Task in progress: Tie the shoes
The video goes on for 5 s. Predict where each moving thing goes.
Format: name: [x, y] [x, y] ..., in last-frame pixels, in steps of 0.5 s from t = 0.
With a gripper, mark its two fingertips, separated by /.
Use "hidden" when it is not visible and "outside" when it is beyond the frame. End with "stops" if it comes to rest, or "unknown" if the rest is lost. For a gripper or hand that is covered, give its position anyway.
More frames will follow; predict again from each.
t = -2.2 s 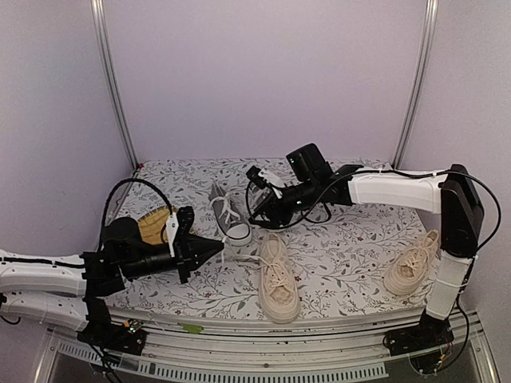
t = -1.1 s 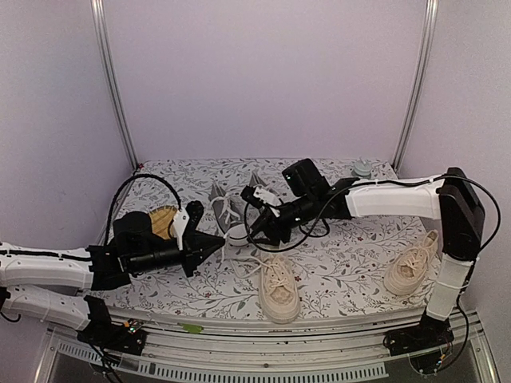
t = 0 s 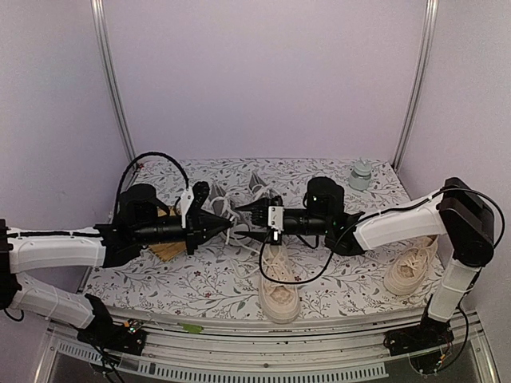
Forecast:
robot's left gripper: [230, 223]/[230, 224] [234, 224]/[234, 224] [237, 223]/[237, 223] [240, 224]/[240, 224] [238, 221]/[238, 221] [237, 222]/[237, 222] [235, 218]/[236, 223] [217, 239]/[227, 245] [229, 254]/[238, 257] [236, 264]/[236, 264] [254, 230]/[254, 230]
robot's right gripper: [235, 233]/[236, 211] [244, 218]/[247, 195] [236, 229]/[238, 205] [240, 220]/[241, 203] [246, 219]/[247, 203] [240, 219]/[240, 206] [240, 220]/[240, 220] [263, 224]/[263, 224] [270, 228]/[270, 228] [271, 228]/[271, 228] [279, 228]/[279, 228]

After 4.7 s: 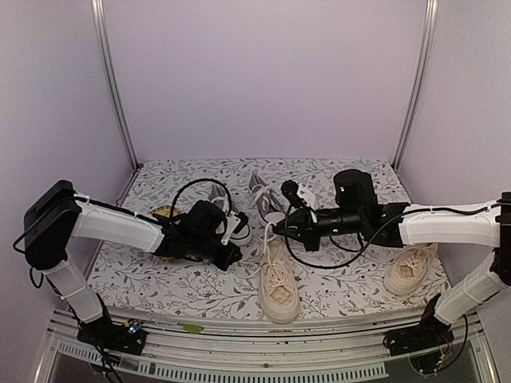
robot's left gripper: [241, 257]/[241, 257] [269, 220]/[269, 220] [287, 224]/[287, 224] [278, 234]/[278, 234] [250, 244]/[250, 244] [248, 246]/[255, 257] [256, 236]/[264, 245] [264, 241]/[264, 241] [270, 243]/[270, 243] [259, 240]/[259, 240] [256, 239]/[256, 239]
robot's right gripper: [274, 229]/[274, 229] [283, 241]/[283, 241] [289, 260]/[289, 260] [278, 233]/[278, 233] [267, 213]/[267, 213] [268, 208]/[268, 208] [269, 204]/[269, 204] [271, 206]/[271, 206] [271, 205]/[271, 205] [273, 234]/[274, 233] [276, 239]/[281, 228]

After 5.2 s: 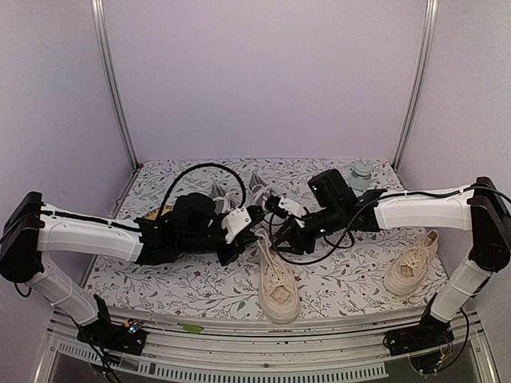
robot's left gripper: [256, 238]/[256, 239] [256, 236]/[257, 236] [257, 236]/[257, 236] [257, 236]/[257, 236] [253, 245]/[253, 245] [254, 252]/[254, 253] [255, 247]/[255, 247] [256, 246]/[256, 246] [255, 246]/[256, 246] [252, 240]/[252, 241] [249, 243]/[258, 260]
robot's right gripper: [272, 248]/[276, 238] [268, 247]/[270, 243] [274, 256]/[276, 251] [268, 260]/[270, 255] [276, 253]/[276, 253] [280, 246]/[283, 243] [282, 240]/[289, 228] [271, 255]/[273, 248] [271, 249]/[271, 247] [270, 251]/[270, 251] [300, 250]/[300, 250]

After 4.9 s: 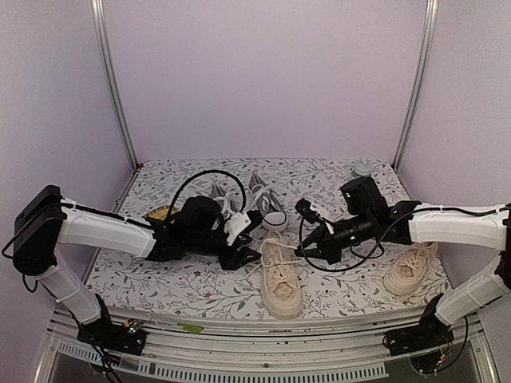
robot's left gripper: [252, 242]/[259, 256] [240, 266]/[247, 283] [237, 265]/[237, 266] [198, 259]/[198, 259] [184, 261]/[184, 261] [180, 261]/[180, 261] [247, 280]/[247, 280] [257, 283]/[257, 283] [258, 232]/[258, 232] [259, 210]/[259, 210] [256, 208]/[256, 208]
robot's right gripper: [296, 252]/[296, 252] [301, 248]/[301, 248] [311, 236]/[311, 236] [347, 240]/[347, 240] [363, 256]/[363, 256] [360, 259]/[360, 259] [310, 281]/[310, 281] [297, 284]/[297, 284] [302, 265]/[308, 259] [266, 259]/[270, 245] [264, 247]/[264, 247]

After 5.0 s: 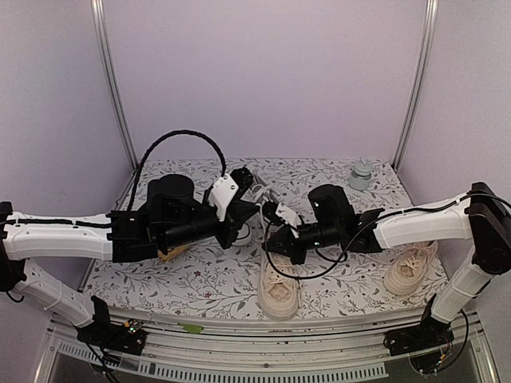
robot's left gripper: [257, 208]/[257, 208] [259, 274]/[260, 275] [276, 280]/[278, 299] [260, 235]/[261, 249] [276, 235]/[275, 247] [277, 238]/[277, 238] [271, 238]/[271, 238] [273, 238]/[273, 238] [275, 241]/[275, 241] [267, 236]/[268, 246] [276, 241]/[274, 254]
robot's right gripper: [263, 247]/[263, 247] [279, 241]/[279, 241] [281, 238]/[281, 238] [278, 241]/[278, 241] [274, 240]/[274, 240] [274, 245]/[275, 235] [270, 258]/[276, 242] [265, 253]/[269, 245] [266, 250]/[266, 249] [272, 256]/[272, 256] [267, 257]/[267, 257]

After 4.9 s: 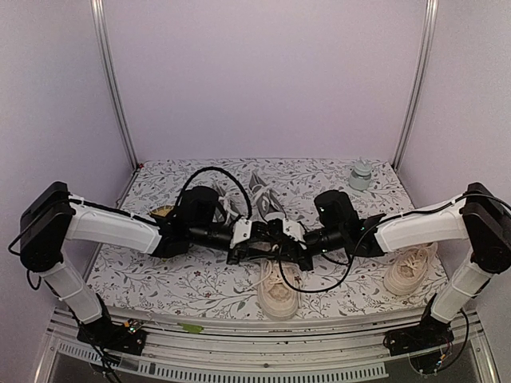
robot's left gripper: [275, 242]/[274, 255] [276, 251]/[276, 251] [266, 249]/[266, 249] [267, 244]/[267, 244] [267, 246]/[267, 246] [269, 247]/[269, 247] [275, 251]/[275, 251] [275, 257]/[275, 257] [273, 250]/[273, 251] [273, 248]/[273, 248] [273, 246]/[273, 246]
robot's right gripper: [267, 256]/[267, 256] [267, 260]/[267, 257] [296, 245]/[304, 235] [300, 302]/[304, 297] [297, 312]/[302, 306] [300, 300]/[300, 300] [276, 215]/[276, 215] [243, 223]/[248, 217] [273, 245]/[278, 235] [265, 260]/[272, 249] [266, 253]/[269, 250]

